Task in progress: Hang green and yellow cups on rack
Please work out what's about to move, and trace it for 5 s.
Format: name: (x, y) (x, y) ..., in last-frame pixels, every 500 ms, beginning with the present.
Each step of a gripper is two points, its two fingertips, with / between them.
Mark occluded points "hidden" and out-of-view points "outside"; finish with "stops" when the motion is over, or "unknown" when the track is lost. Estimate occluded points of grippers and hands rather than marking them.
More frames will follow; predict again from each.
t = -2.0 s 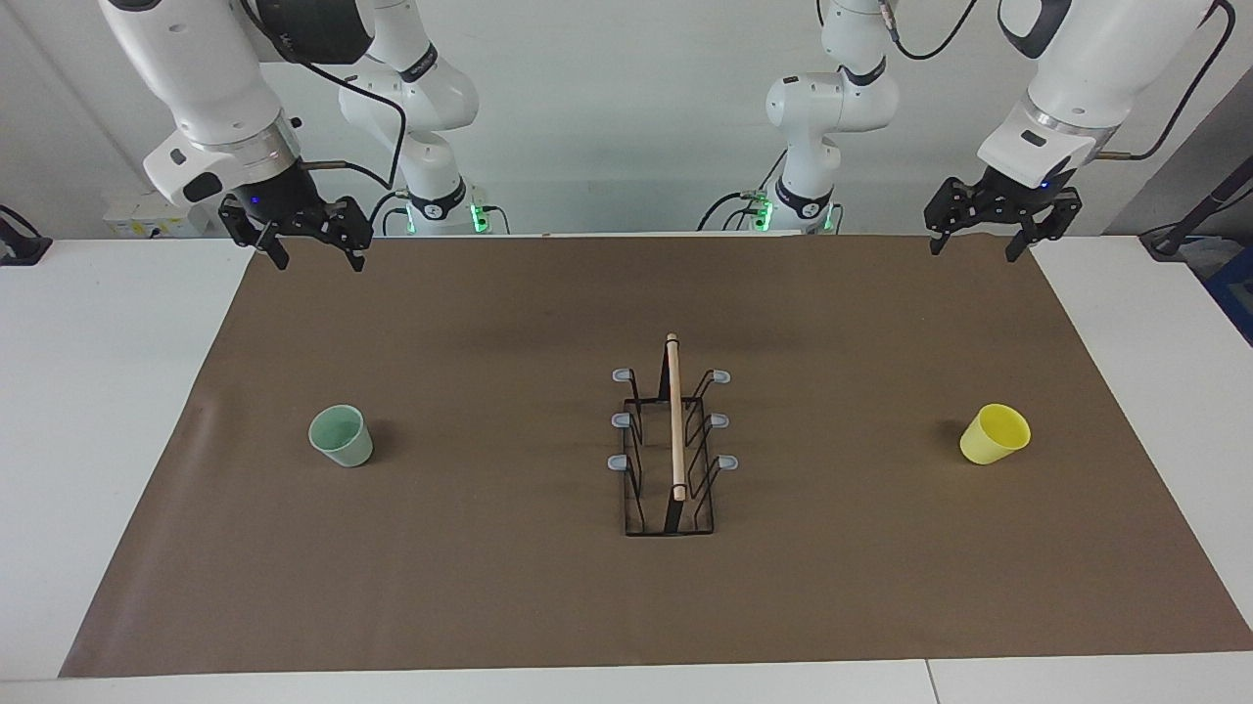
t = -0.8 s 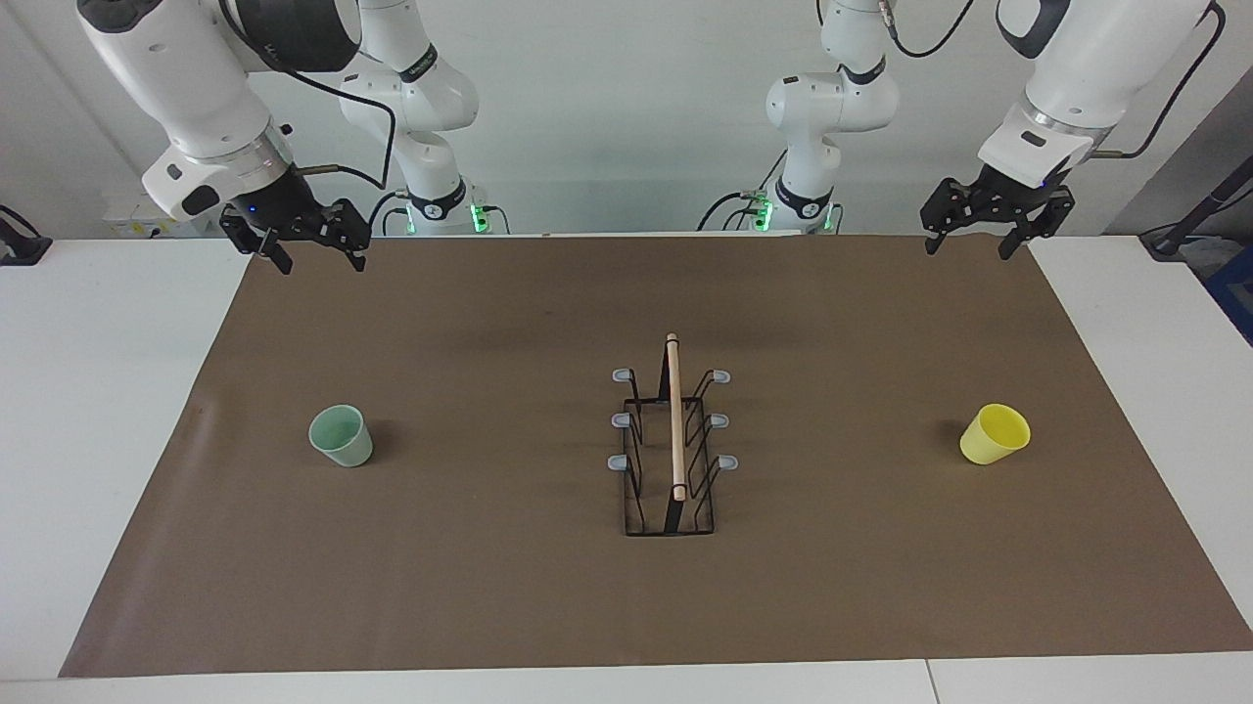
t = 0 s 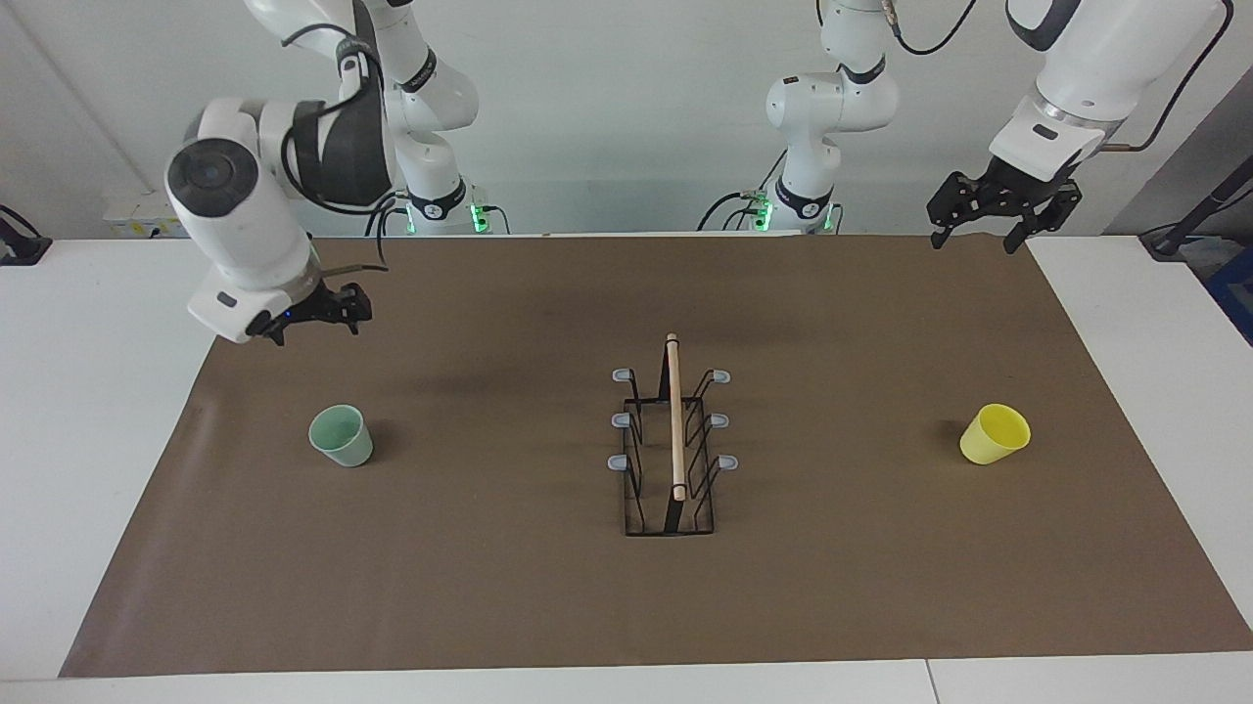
green cup: (341, 436) (341, 436) (341, 436) (341, 436) (341, 436) (340, 436) (339, 438) (364, 426) (373, 403) (394, 380) (414, 371)
robot's left gripper: (944, 247)/(1011, 251) (1004, 329)/(1068, 327) (1058, 418)/(1112, 404) (1079, 458)/(1095, 424) (1094, 472)/(1066, 425) (1092, 446)/(1050, 401) (1051, 438)/(1004, 399) (1031, 440)/(980, 406) (1018, 457)/(964, 425) (1011, 461)/(957, 429) (999, 466)/(946, 433)
robot's right gripper: (297, 383)/(363, 367) (339, 449)/(385, 414) (370, 465)/(387, 418) (370, 465)/(369, 416) (363, 461)/(359, 413) (347, 471)/(342, 424) (339, 467)/(335, 432) (363, 459)/(366, 425) (368, 425)/(385, 393) (378, 399)/(408, 367) (412, 391)/(448, 356)

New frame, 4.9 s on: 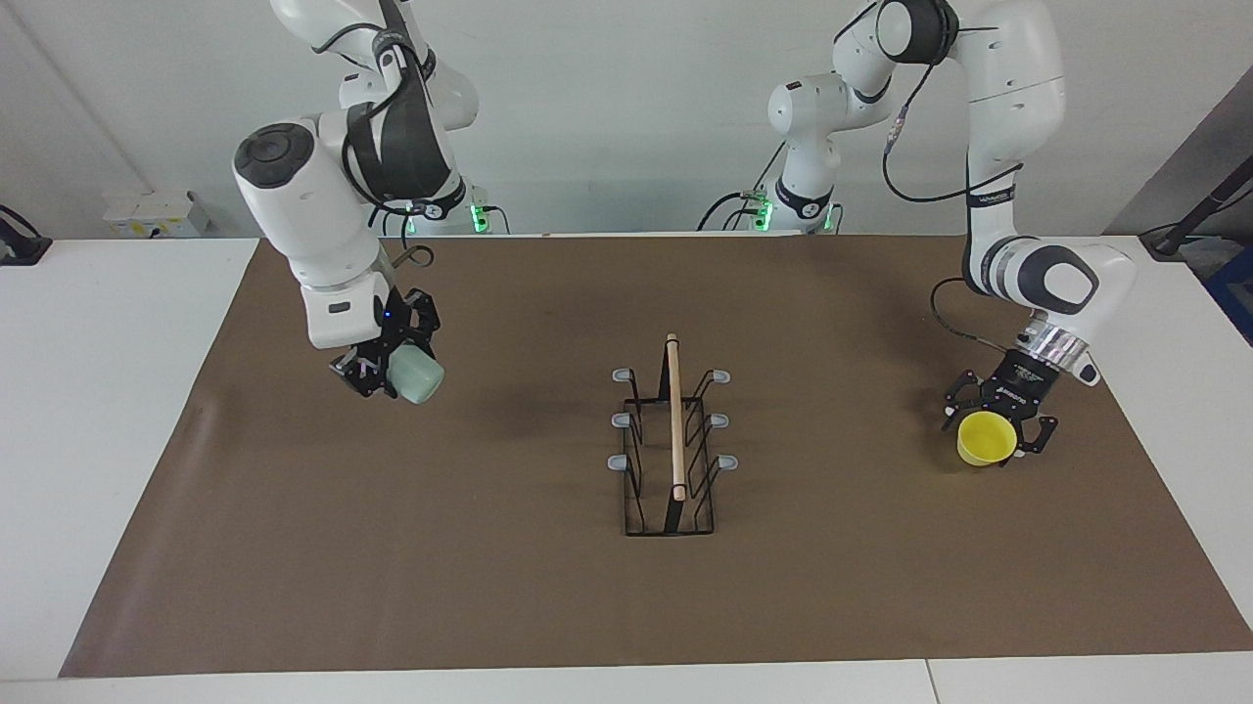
green cup: (409, 372) (450, 364) (520, 349) (592, 339) (602, 349) (635, 346) (634, 355) (631, 360) (630, 362) (624, 381) (623, 393)
yellow cup: (987, 438) (980, 438) (1016, 440) (1030, 427) (1014, 412) (914, 386) (855, 377) (808, 368) (787, 363) (762, 359) (735, 363)
robot's left gripper: (999, 466)/(946, 433) (994, 468)/(955, 445) (1036, 472)/(992, 448) (1057, 461)/(1011, 439) (1004, 434)/(972, 413) (913, 413)/(904, 394) (848, 408)/(857, 389) (797, 398)/(817, 378) (769, 382)/(790, 362) (753, 380)/(776, 361) (733, 389)/(757, 370)
robot's right gripper: (406, 391)/(441, 357) (466, 396)/(499, 355) (515, 382)/(547, 340) (588, 367)/(620, 329) (605, 383)/(636, 346) (637, 372)/(664, 335) (633, 380)/(659, 346) (630, 382)/(657, 349) (628, 389)/(654, 357) (626, 395)/(653, 361) (606, 400)/(643, 358)

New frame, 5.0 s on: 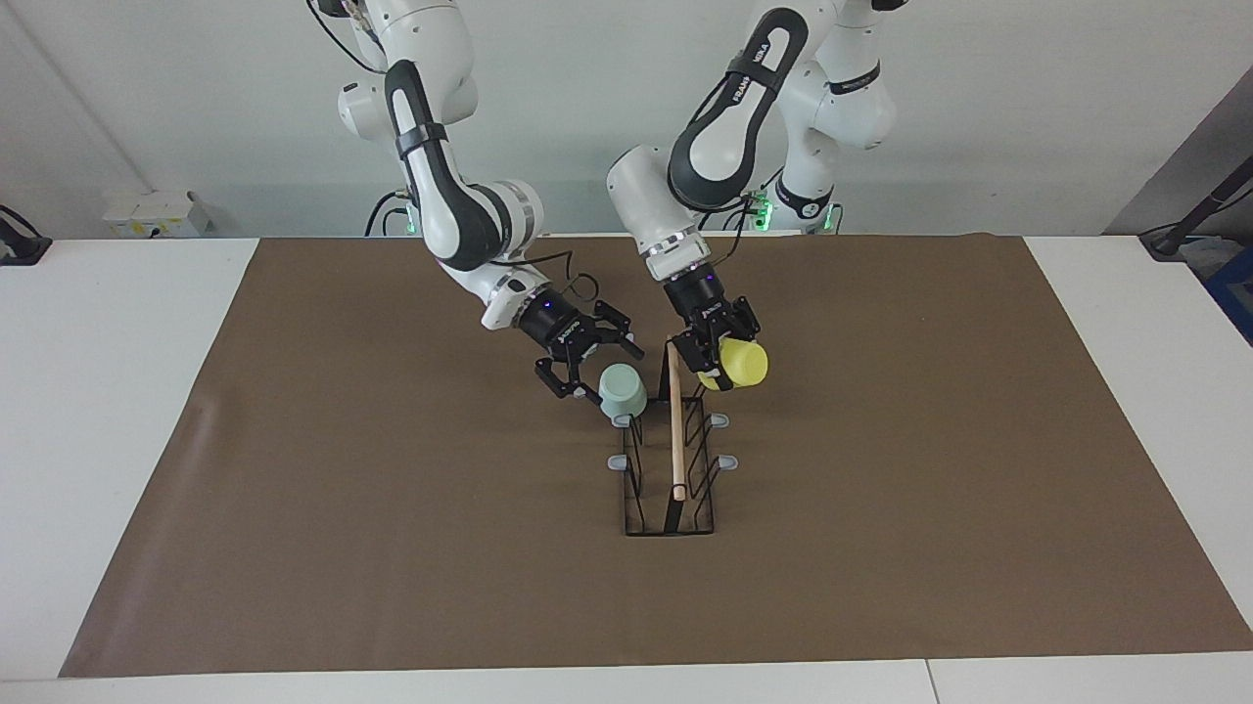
yellow cup: (734, 364) (715, 385) stops
robot's left gripper: (732, 389)/(756, 370) (715, 392)/(745, 370) (730, 387)/(764, 361) (790, 397)/(837, 365) (858, 419)/(915, 390) (934, 431)/(995, 405) (940, 429)/(1005, 407) (953, 406)/(1021, 394) (972, 363)/(1039, 358) (962, 317)/(1031, 316) (932, 277)/(1002, 280)
robot's right gripper: (604, 401)/(642, 359) (527, 393)/(575, 361) (449, 401)/(495, 379) (396, 411)/(429, 390) (324, 414)/(345, 383) (316, 411)/(345, 369) (332, 396)/(382, 359) (309, 347)/(378, 324) (295, 291)/(367, 282) (265, 277)/(337, 270) (263, 269)/(335, 262)

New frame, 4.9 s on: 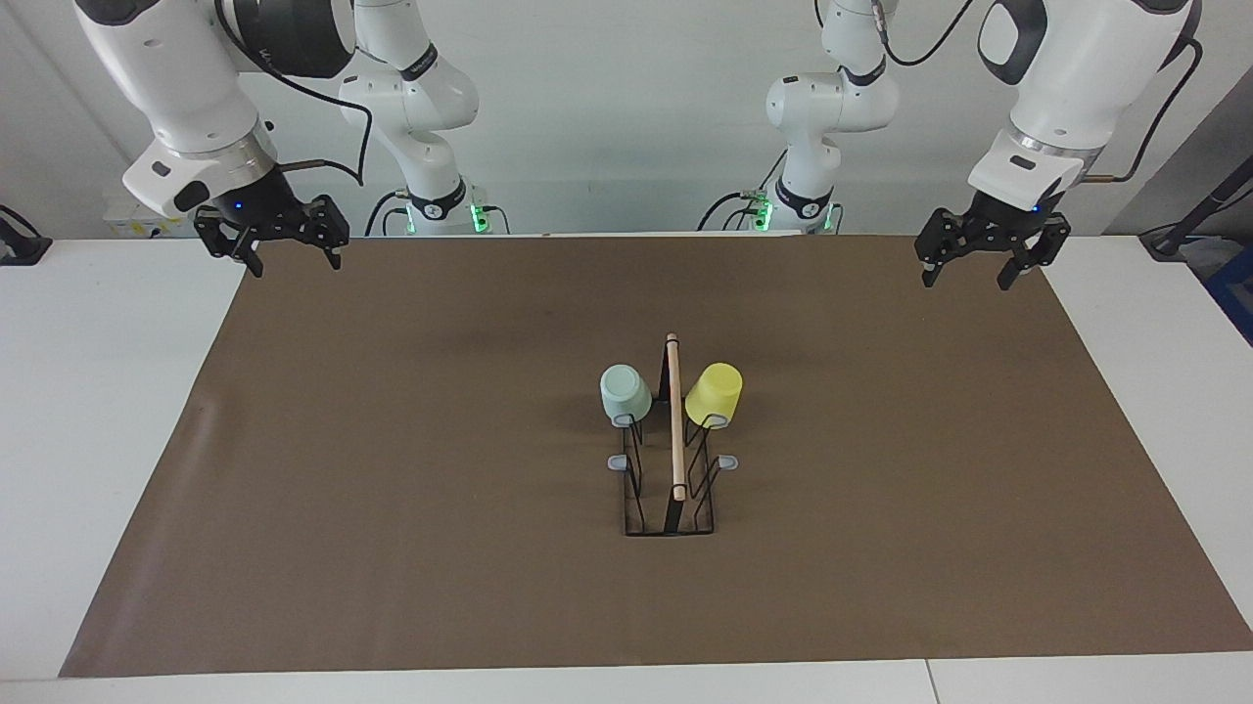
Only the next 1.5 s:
robot's left gripper: (933, 282)/(1003, 284) (932, 257)/(1003, 263) (921, 256)/(991, 263) (919, 254)/(989, 262)
robot's right gripper: (261, 271)/(334, 265) (282, 256)/(353, 254) stops

